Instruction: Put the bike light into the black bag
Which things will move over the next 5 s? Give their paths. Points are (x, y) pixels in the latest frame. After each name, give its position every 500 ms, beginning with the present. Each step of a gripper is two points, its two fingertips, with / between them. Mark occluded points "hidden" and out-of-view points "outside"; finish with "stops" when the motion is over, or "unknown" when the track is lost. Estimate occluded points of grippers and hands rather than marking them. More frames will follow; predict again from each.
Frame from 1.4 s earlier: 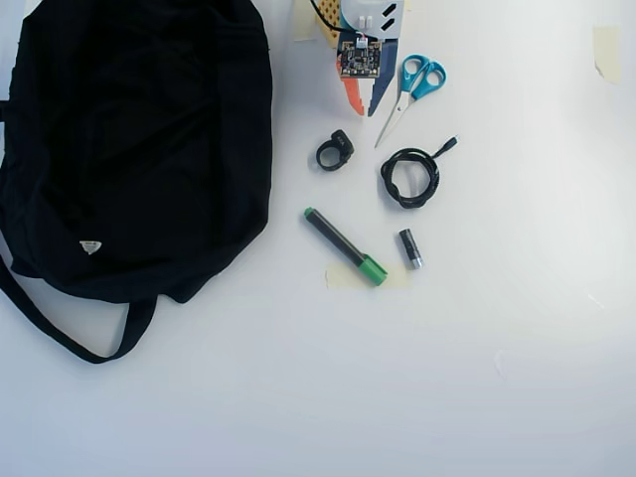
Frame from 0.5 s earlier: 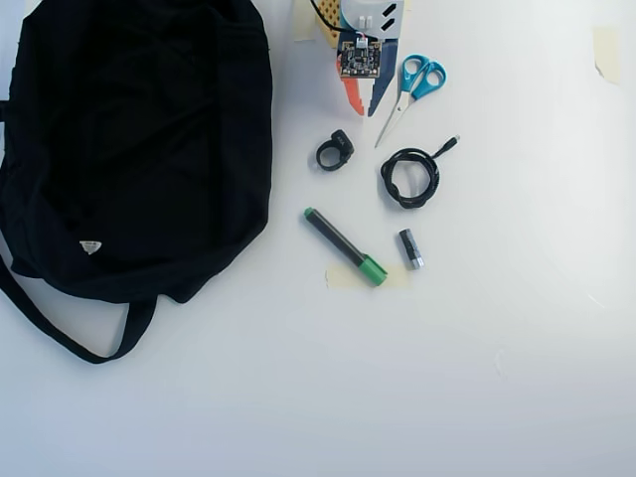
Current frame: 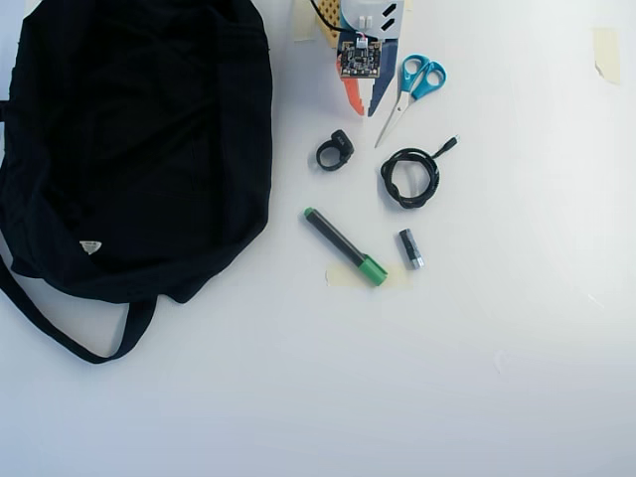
orange and blue gripper: (362, 114)/(370, 115) (365, 124)/(373, 125) (367, 133)/(375, 134) (369, 146)/(377, 147) (365, 176)/(375, 178) (362, 206)/(373, 208) (360, 237)/(373, 240) (362, 261)/(378, 264) (360, 232)/(375, 235) (355, 194)/(367, 196) (343, 156)/(352, 155)

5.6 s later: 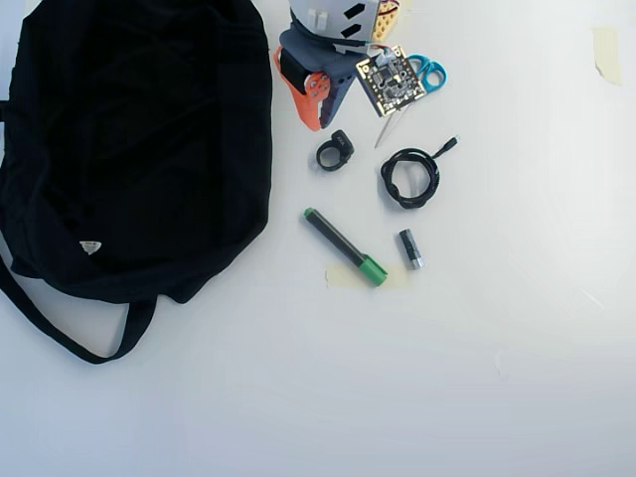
orange and blue gripper: (316, 130)/(324, 127) (313, 139)/(322, 135) (313, 152)/(321, 146) (316, 156)/(323, 150) (320, 157)/(327, 151) (323, 159)/(334, 149) (302, 176)/(335, 149) (293, 183)/(336, 149) stops

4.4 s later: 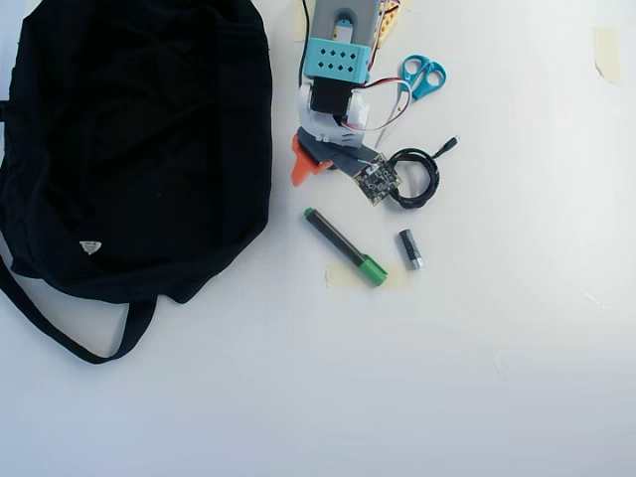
orange and blue gripper: (295, 185)/(336, 152) (296, 185)/(336, 152) (296, 186)/(335, 152) (296, 185)/(335, 152) (297, 185)/(334, 153) (300, 185)/(334, 154) (310, 179)/(334, 155) (317, 173)/(333, 155) (323, 167)/(333, 156) (327, 163)/(333, 156) (330, 162)/(336, 155)

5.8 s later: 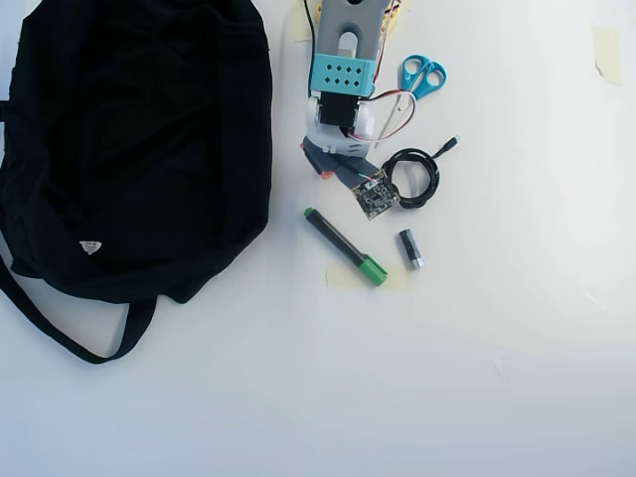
black bike light with ring strap: hidden hidden hidden (350, 145) hidden hidden hidden (313, 141) (269, 126) (197, 74) (148, 55)
orange and blue gripper: (333, 161)/(339, 155) (332, 158)/(339, 152) (331, 160)/(339, 154) (330, 153)/(338, 149) (315, 147)/(324, 147) (307, 142)/(316, 142) (300, 138)/(309, 138) (288, 132)/(297, 132) (246, 111)/(256, 114) (175, 55)/(185, 61) (141, 40)/(142, 45)

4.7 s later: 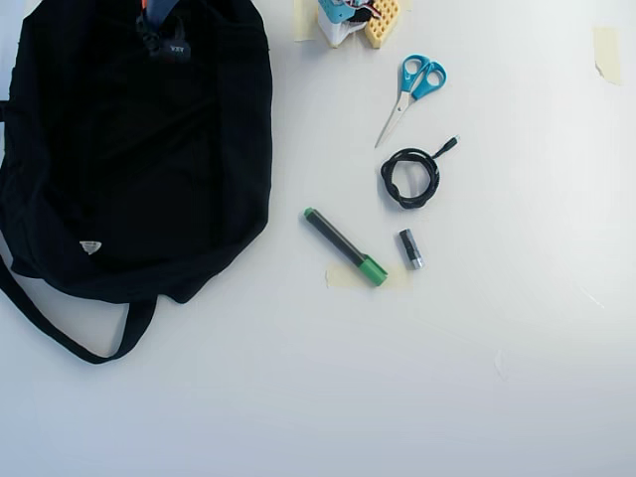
black bike light with ring strap: (165, 40) (136, 66) (132, 78) (136, 95) (140, 112) stops
orange and blue gripper: (144, 22)/(152, 29) (139, 52)/(135, 56) (138, 62)/(134, 68) (233, 81)/(234, 86) (329, 101)/(335, 105) (349, 107)/(356, 110) (350, 110)/(357, 112) stops

